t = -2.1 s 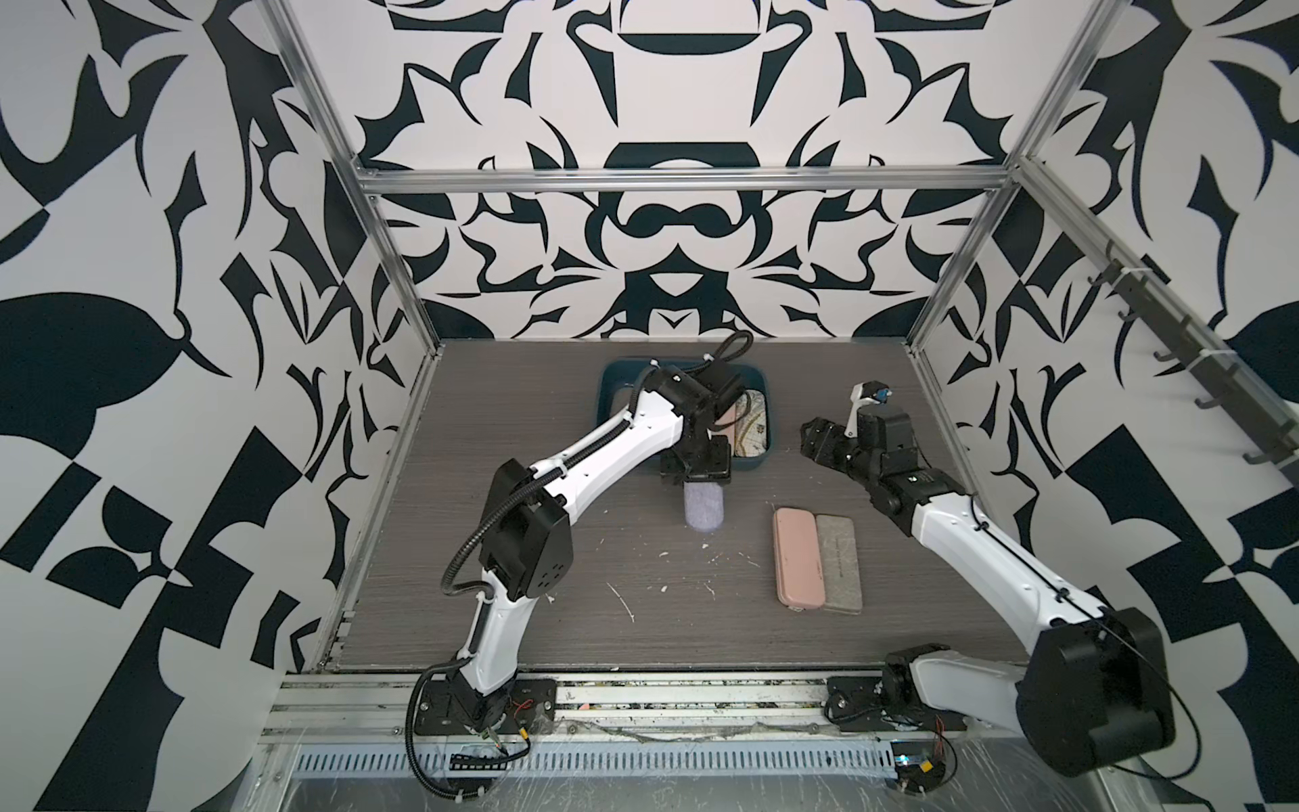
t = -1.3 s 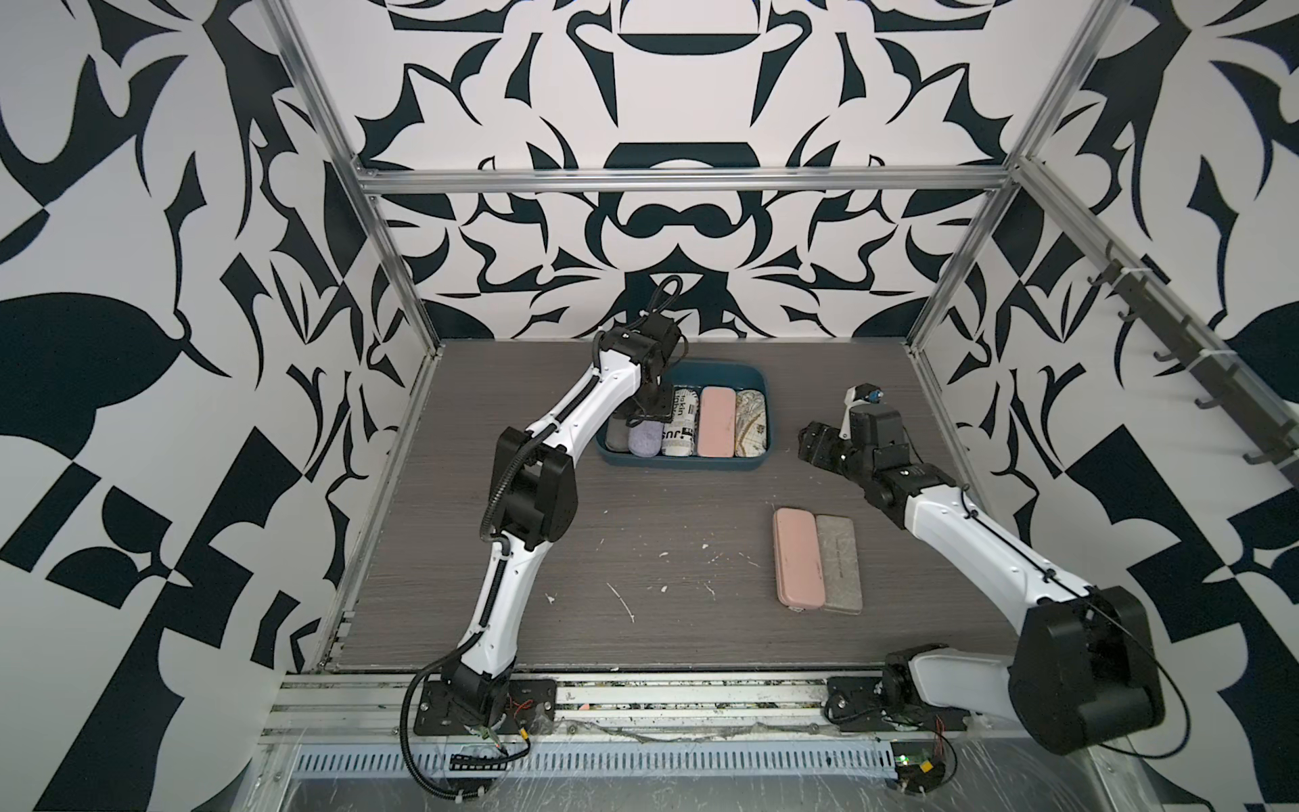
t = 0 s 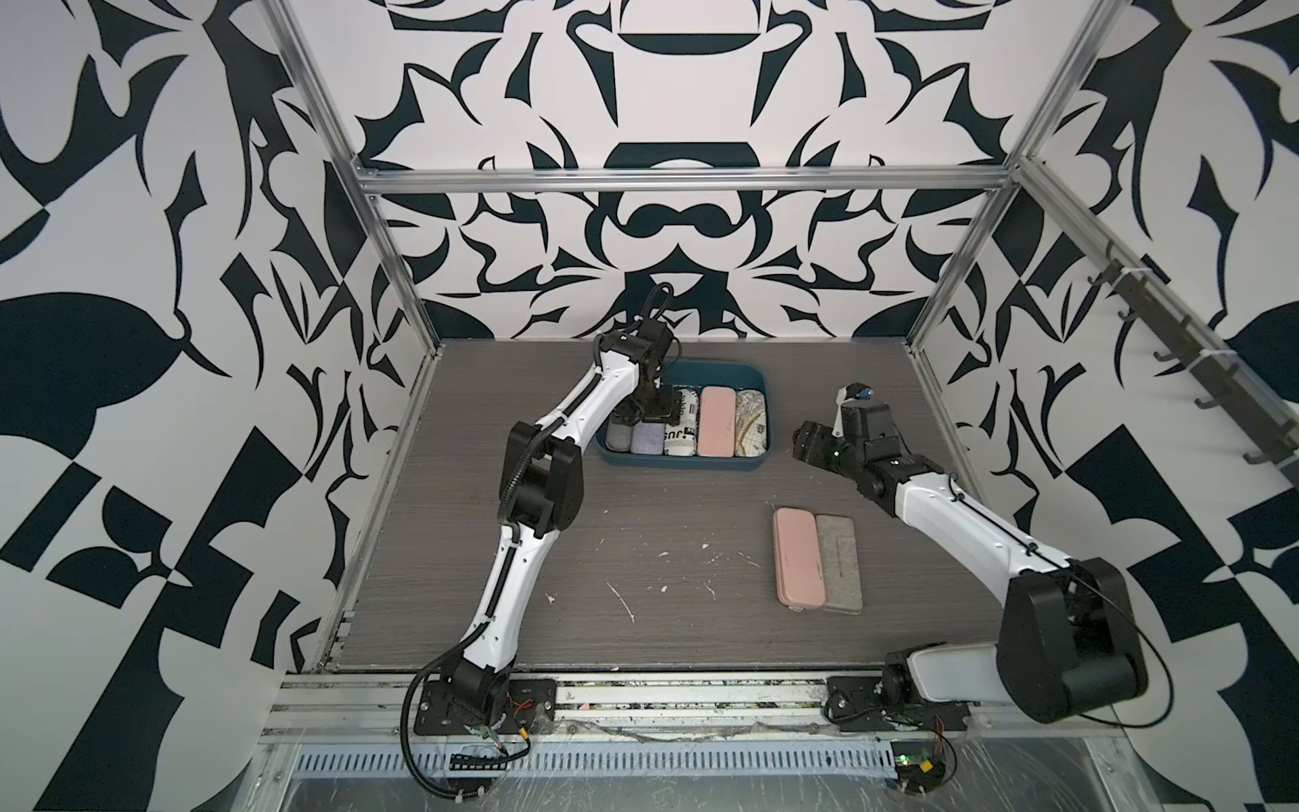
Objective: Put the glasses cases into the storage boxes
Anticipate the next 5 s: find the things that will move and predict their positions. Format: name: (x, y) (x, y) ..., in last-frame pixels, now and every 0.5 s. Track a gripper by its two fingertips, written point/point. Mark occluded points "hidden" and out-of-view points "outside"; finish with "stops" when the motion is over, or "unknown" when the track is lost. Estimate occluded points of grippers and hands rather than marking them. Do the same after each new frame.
left gripper: (629, 418)/(672, 420) (627, 412)/(676, 414) (627, 412)/(681, 414) (636, 417)/(692, 418) (649, 424)/(708, 424) (690, 482)/(754, 483) (747, 503)/(808, 514) (755, 527)/(823, 539) (759, 536)/(828, 548) (761, 540)/(830, 552) (764, 545)/(830, 557)
right gripper: (798, 428)/(796, 453) (798, 428)/(796, 453) (798, 428)/(796, 453) (798, 428)/(796, 453) (800, 428)/(798, 453) (824, 436)/(818, 461) (857, 451)/(846, 475) (882, 459)/(872, 480) stops

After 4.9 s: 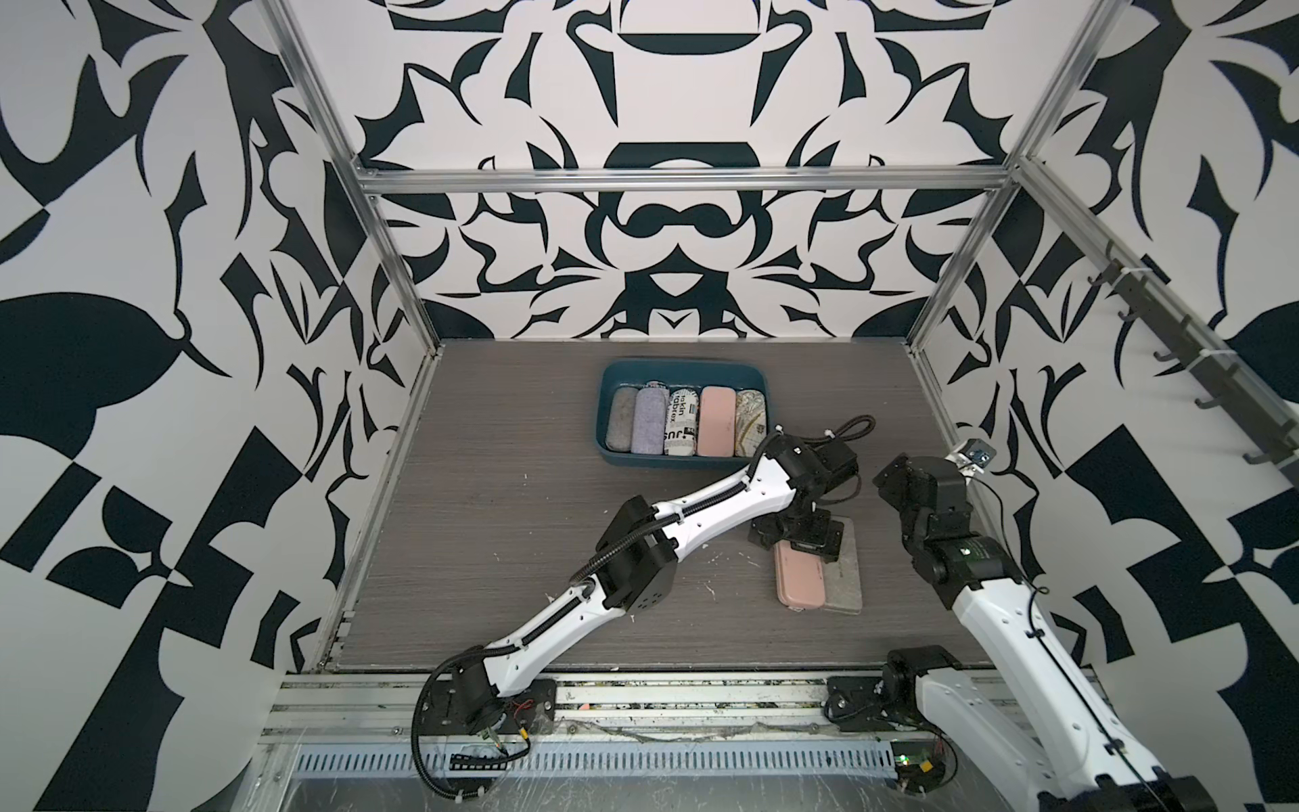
pink glasses case: (798, 558) (792, 560) (769, 554) (718, 550) (684, 572) (680, 568) (675, 543) (649, 453) (625, 427) (616, 415) (617, 414)
left gripper: (763, 544)/(832, 556) (767, 550)/(820, 562) (745, 542)/(796, 554) (694, 538)/(746, 549) (659, 559)/(713, 574) (655, 554)/(711, 568) (652, 529)/(702, 539) (627, 439)/(673, 439) (605, 414)/(647, 414) (598, 404)/(639, 404) (599, 404)/(641, 404)

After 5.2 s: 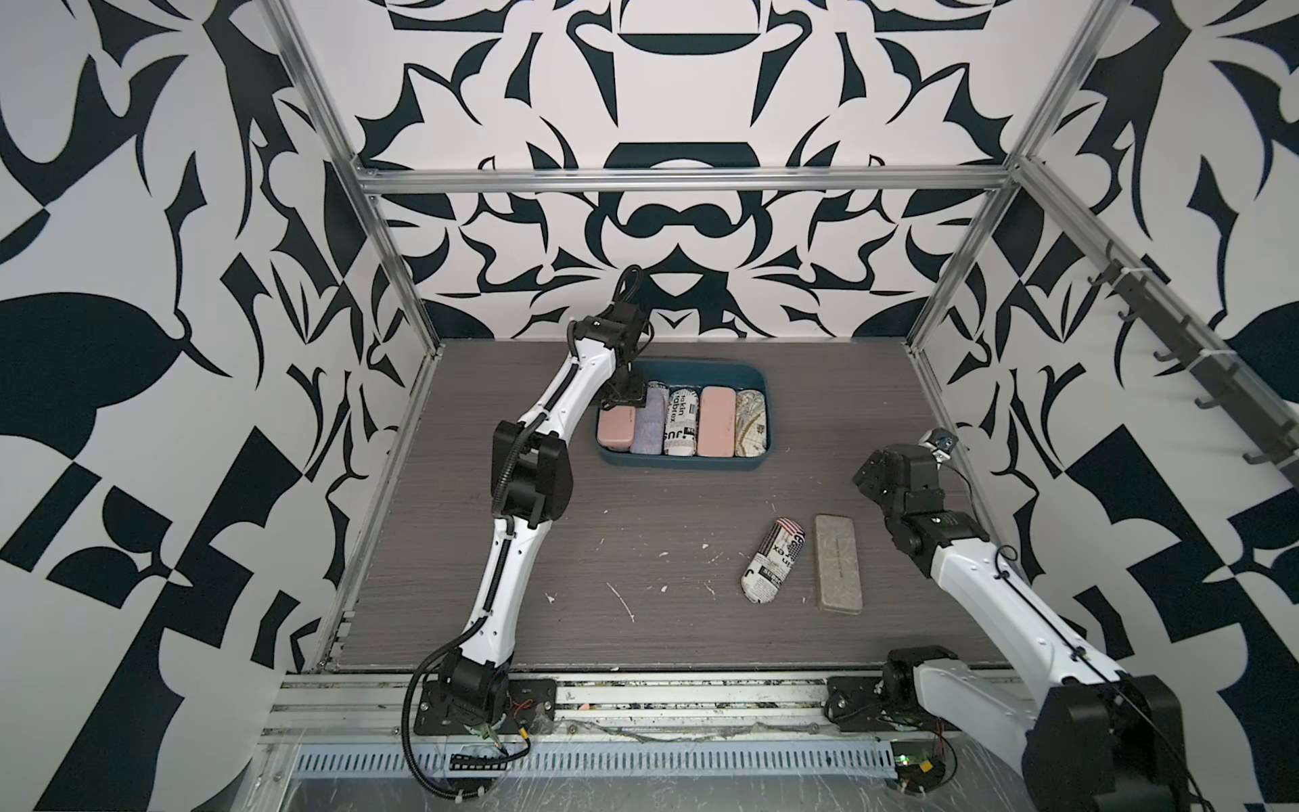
left gripper: (599, 404)/(641, 404) (599, 404)/(643, 404) (599, 402)/(649, 402) (599, 399)/(641, 397) (607, 420)/(641, 413) (610, 429)/(643, 423) (606, 425)/(640, 419) (599, 429)/(632, 421) (598, 422)/(630, 414) (599, 411)/(631, 402) (605, 405)/(637, 392)
right gripper: (865, 459)/(854, 481) (865, 459)/(854, 481) (863, 459)/(852, 481) (863, 459)/(852, 481) (862, 459)/(852, 481) (859, 459)/(849, 481) (854, 461)/(844, 483) (834, 474)/(825, 501) (820, 505)/(841, 525) (813, 539)/(865, 550) (811, 540)/(864, 554)

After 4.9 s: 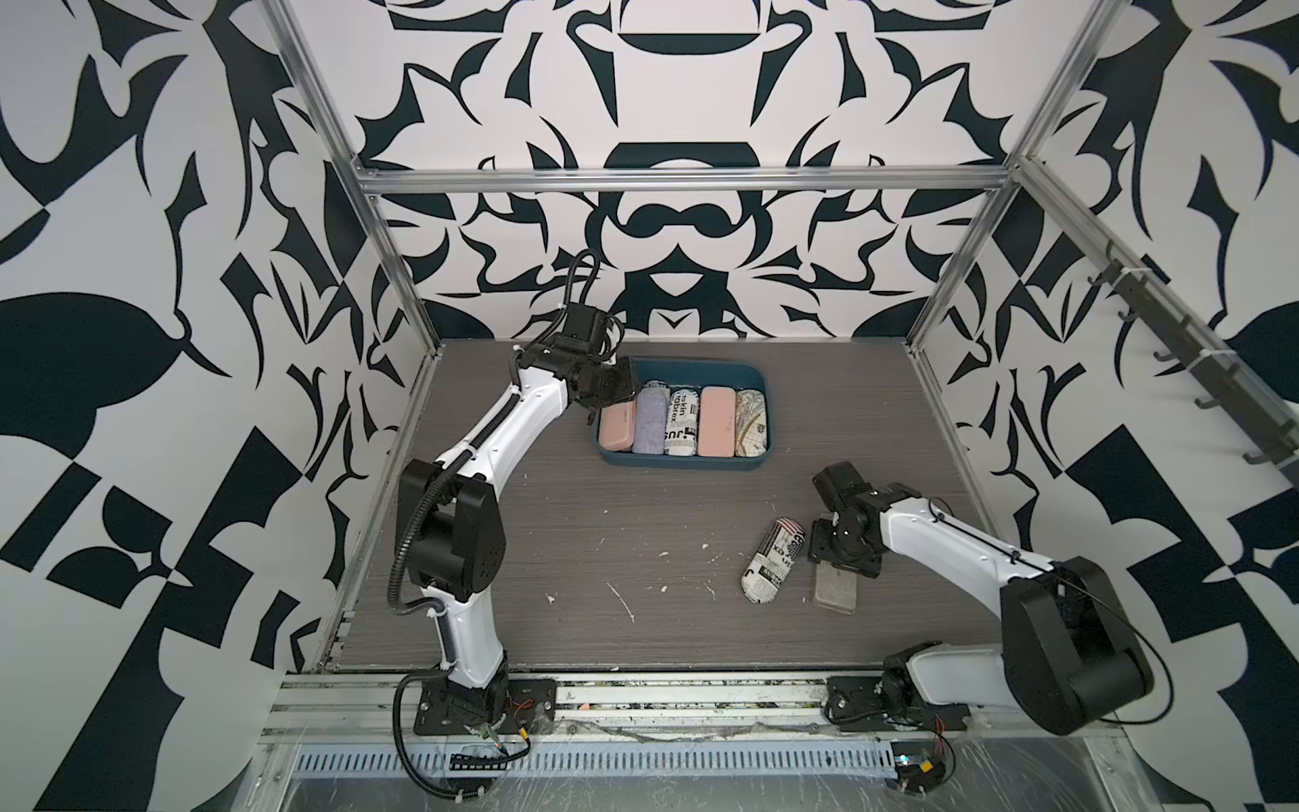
grey rectangular glasses case: (838, 562) (819, 491) (755, 417) (747, 410) (745, 410) (745, 409) (732, 386) (711, 355) (703, 363) (706, 366) (717, 374)
left gripper: (601, 406)/(631, 394) (636, 406)/(667, 390) (715, 428)/(723, 409) (733, 441)/(744, 423) (735, 446)/(747, 428) (732, 445)/(744, 429) (716, 409)/(728, 409) (694, 359)/(705, 383) (692, 366)/(698, 389) (702, 365)/(707, 387) (718, 367)/(720, 390)
right gripper: (812, 552)/(865, 566) (795, 482)/(837, 497) (743, 396)/(741, 421) (734, 390)/(732, 414) (733, 390)/(731, 414) (732, 390)/(731, 414) (771, 381)/(772, 405) (828, 370)/(832, 394) (823, 389)/(827, 411) (820, 396)/(825, 417) (815, 403)/(822, 423)

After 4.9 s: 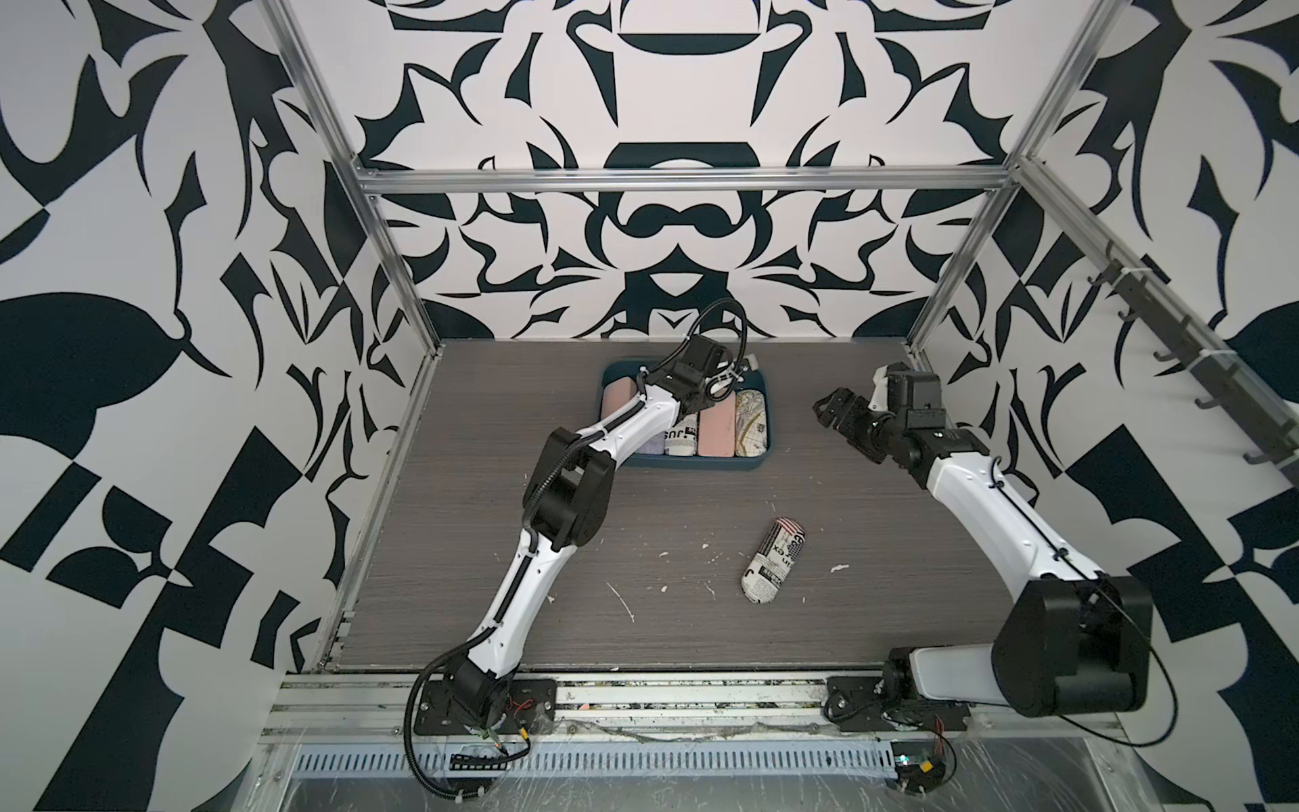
left gripper: (718, 367)/(721, 390) (716, 367)/(718, 390) (709, 363)/(713, 390) (693, 337)/(694, 362) (675, 375)/(666, 405) (751, 490)/(728, 517) (777, 520)/(757, 545) (786, 538)/(768, 561) (789, 547)/(771, 569) stops
right gripper: (816, 402)/(822, 422) (812, 406)/(820, 425) (807, 410)/(818, 428) (797, 408)/(809, 425) (736, 384)/(748, 400) (783, 387)/(795, 404) (810, 417)/(821, 436) (813, 481)/(825, 500) (802, 527)/(818, 545) (792, 538)/(809, 556) (788, 537)/(806, 558)

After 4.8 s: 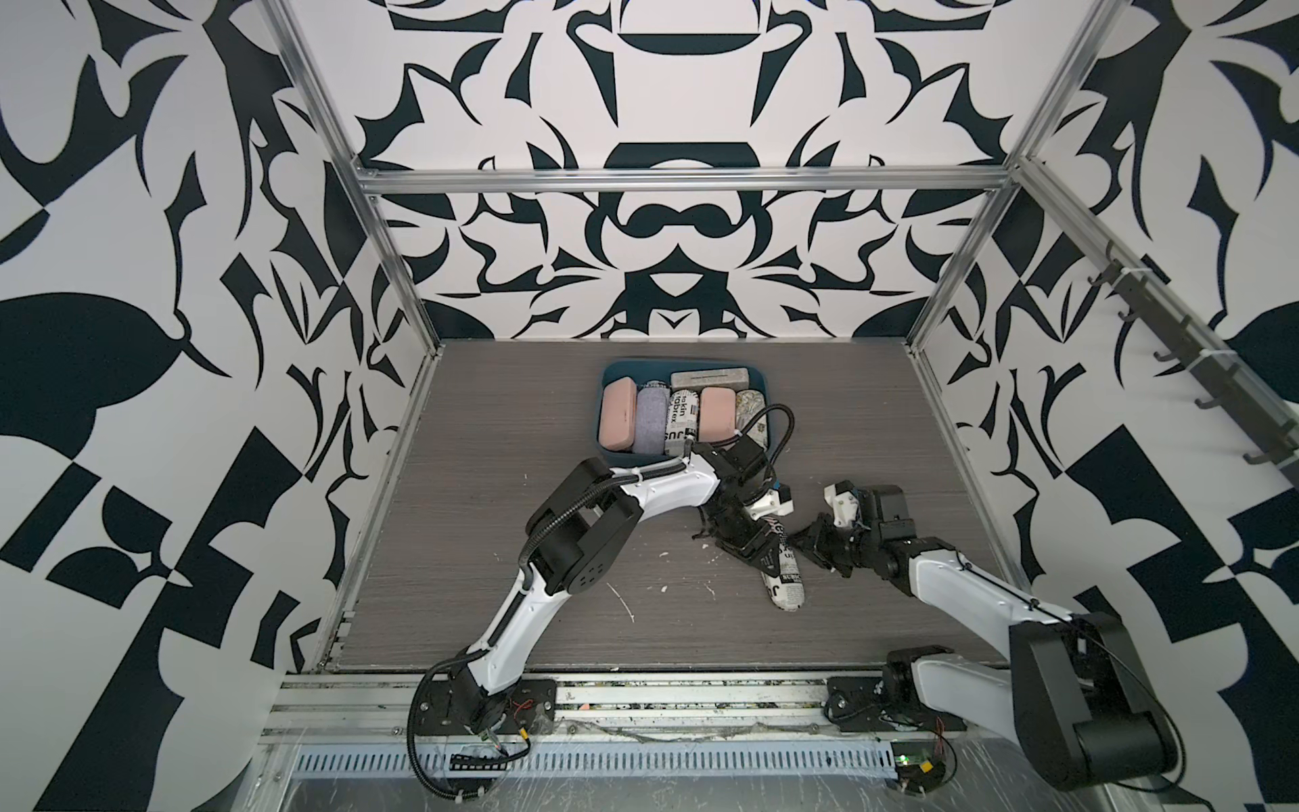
newspaper-print glasses case with flag: (779, 566) (783, 565) (782, 564) (775, 561) (773, 559) (758, 535) (714, 407) (676, 355) (660, 363) (650, 365) (640, 365)
left gripper: (790, 550)/(771, 574) (795, 548)/(771, 571) (796, 550)/(766, 566) (794, 549)/(759, 558) (791, 551)/(756, 553) (776, 532)/(740, 531) (726, 414)/(699, 426) (685, 358)/(668, 380) (671, 360)/(658, 382) (660, 361)/(647, 384) (652, 359)/(638, 384)

